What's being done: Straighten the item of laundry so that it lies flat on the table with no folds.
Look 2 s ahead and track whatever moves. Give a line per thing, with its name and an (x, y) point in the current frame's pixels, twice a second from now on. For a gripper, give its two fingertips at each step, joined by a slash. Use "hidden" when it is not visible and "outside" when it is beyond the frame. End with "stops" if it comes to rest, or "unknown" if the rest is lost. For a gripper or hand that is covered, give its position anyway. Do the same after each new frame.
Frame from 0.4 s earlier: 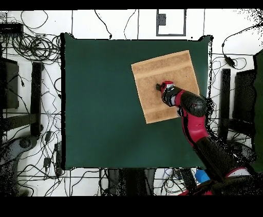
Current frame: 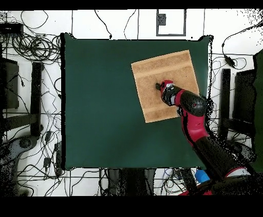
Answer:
gripper: (159, 86)/(159, 86) (159, 86)/(159, 86) (159, 86)/(159, 86) (166, 92)/(166, 92) (209, 104)/(211, 108)

